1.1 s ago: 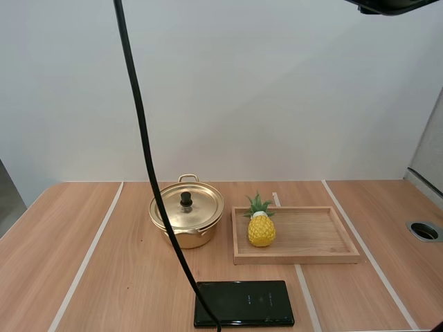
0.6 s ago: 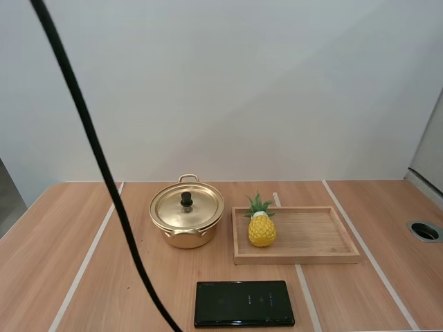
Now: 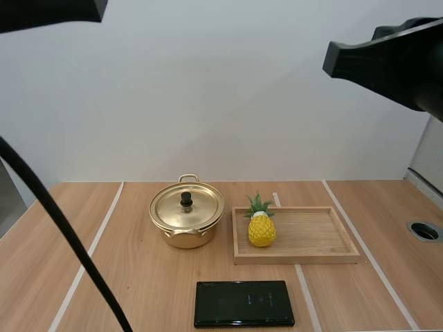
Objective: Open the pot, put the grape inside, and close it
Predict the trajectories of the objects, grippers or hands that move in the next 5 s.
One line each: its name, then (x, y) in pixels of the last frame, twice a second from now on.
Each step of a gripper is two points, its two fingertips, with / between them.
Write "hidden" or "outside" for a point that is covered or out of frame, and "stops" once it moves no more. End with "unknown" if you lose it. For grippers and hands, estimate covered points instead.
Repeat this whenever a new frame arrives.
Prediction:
robot's left gripper: outside outside outside (96, 108)/(96, 108) (120, 162)/(120, 162) (133, 197)/(133, 197) (137, 206)/(137, 206) (140, 227)/(140, 227) (141, 235)/(142, 235) stops
robot's right gripper: (380, 32)/(380, 32) (363, 63)/(363, 63) (364, 70)/(364, 70) (337, 131)/(337, 131) (323, 165)/(323, 165) (314, 204)/(314, 204) (311, 225)/(311, 225) (309, 238)/(309, 238) (308, 243)/(308, 243) stops

